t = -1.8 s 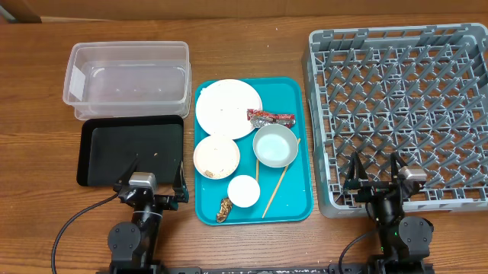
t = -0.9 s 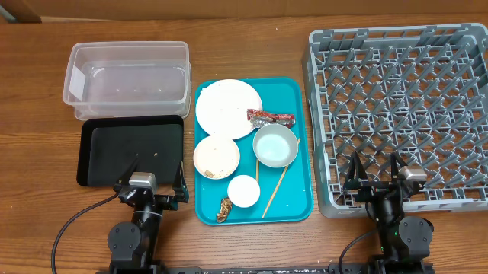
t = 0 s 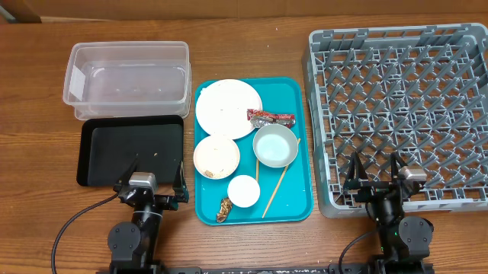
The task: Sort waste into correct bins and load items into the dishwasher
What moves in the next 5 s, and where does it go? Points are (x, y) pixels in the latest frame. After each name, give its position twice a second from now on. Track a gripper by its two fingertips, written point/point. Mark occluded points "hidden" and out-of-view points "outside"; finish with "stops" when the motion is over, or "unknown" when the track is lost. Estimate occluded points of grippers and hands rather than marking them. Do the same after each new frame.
robot's left gripper: (140, 160)/(180, 162) (140, 160)/(180, 162) (144, 160)/(182, 161) (137, 148)/(177, 151) (150, 111)/(189, 111) (155, 114)/(193, 111) (156, 115)/(193, 111) (170, 83)/(208, 83) (205, 78)/(241, 85) (214, 95)/(240, 100) (226, 105)/(227, 105)
robot's right gripper: (354, 153)/(391, 153) (354, 153)/(391, 153) (359, 148)/(398, 147) (365, 147)/(403, 145) (365, 146)/(404, 147) (361, 130)/(404, 132) (359, 126)/(403, 127) (358, 133)/(401, 134) stops

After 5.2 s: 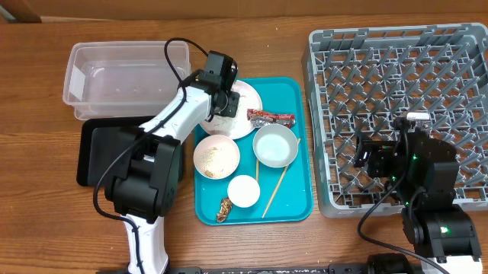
crumpled white napkin: (223, 111) (226, 80) (176, 79) (155, 83) (154, 88) (154, 88) (154, 88) (154, 88) (154, 88) (154, 88) hidden
red foil wrapper: (271, 119) (271, 119) (271, 119) (271, 119) (271, 119) (271, 119) (277, 120) (253, 97) (180, 77) (147, 92) hidden
robot's left gripper: (226, 104)/(226, 104) (217, 70)/(217, 70) (144, 54)/(144, 54) (175, 65)/(196, 65) (244, 100)/(269, 106) (244, 120)/(274, 110) (259, 115)/(261, 114) (240, 89)/(240, 89) (163, 60)/(163, 60) (131, 68)/(146, 60) (151, 109)/(177, 99)

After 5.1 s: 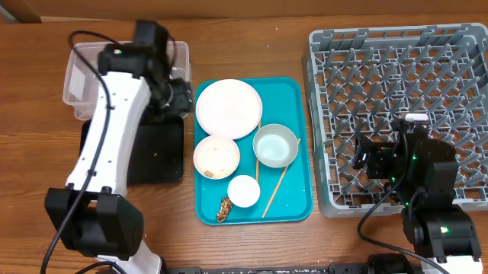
white cup: (243, 191) (243, 191) (243, 191) (243, 190) (242, 189) (267, 182) (282, 109) (291, 114) (302, 129) (303, 133) (303, 135)
robot's left gripper: (162, 117)/(191, 110) (176, 154)/(209, 155) (178, 154)/(222, 162) (207, 171)/(235, 177) (228, 185)/(231, 186) (252, 178)/(252, 178) (269, 103)/(269, 103) (276, 115)/(276, 115) (289, 130)/(289, 130) stops
robot's right gripper: (356, 136)/(399, 136) (356, 136)/(399, 136) (356, 136)/(399, 136) (356, 136)/(399, 136) (356, 136)/(399, 136) (356, 136)/(399, 136) (329, 134)/(364, 133) (301, 154)/(315, 129) (302, 148)/(314, 118) (303, 150)/(312, 125) (302, 153)/(311, 127)

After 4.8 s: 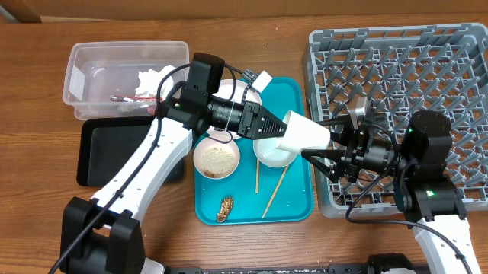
white cup: (303, 134) (302, 136) (301, 138) (301, 141) (335, 124) (406, 109) (462, 125) (476, 150) (473, 157) stops
robot's left gripper: (290, 131)/(290, 131) (290, 132)/(290, 132) (289, 131)/(290, 131) (276, 133)/(289, 131) (209, 149)/(242, 145) (188, 145)/(225, 143) stops
robot's right gripper: (302, 153)/(311, 127) (303, 152)/(310, 130) (302, 154)/(309, 134) (302, 156)/(309, 140) (325, 136)/(344, 134) (393, 112)/(419, 123) (471, 123)/outside (481, 141)/outside (467, 128)/outside (455, 110)/(472, 145) (333, 108)/(365, 116)

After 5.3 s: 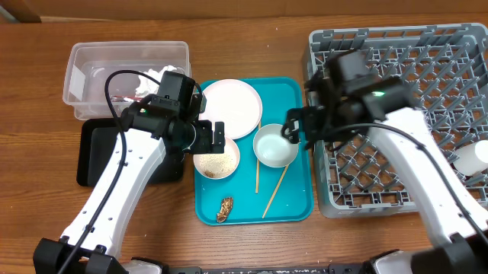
pale grey bowl: (275, 145) (275, 145) (275, 145) (270, 145) (265, 145) (265, 148) (280, 121) (359, 52) hidden hidden hidden
robot's right gripper: (283, 134)/(319, 133) (272, 145)/(308, 145) (269, 144)/(304, 145) (277, 154)/(295, 155) (281, 155)/(289, 156) (285, 156)/(285, 156) (301, 125)/(301, 125) (398, 63)/(399, 63) outside outside (485, 92)/(485, 92)

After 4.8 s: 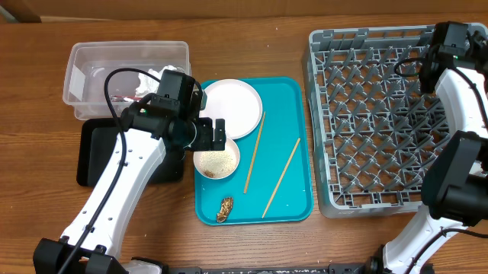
wooden chopstick: (281, 178) (281, 178) (281, 178) (281, 178) (281, 178) (281, 178) (282, 178) (283, 176) (284, 176) (278, 164) (315, 135)
robot's left gripper: (188, 141)/(225, 139) (188, 141)/(225, 139) (188, 141)/(225, 139) (187, 141)/(224, 139) (182, 144)/(219, 141) (135, 161)/(172, 144) (124, 167)/(159, 146) stops
robot's right gripper: outside (465, 96)/(466, 97) (434, 101)/(447, 106) (369, 86)/(389, 98) (284, 141)/(308, 145) (284, 171)/(306, 175) (274, 180)/(293, 182) (278, 183)/(291, 185) (281, 185)/(285, 185) (280, 180)/(281, 180) (314, 132)/(315, 132)

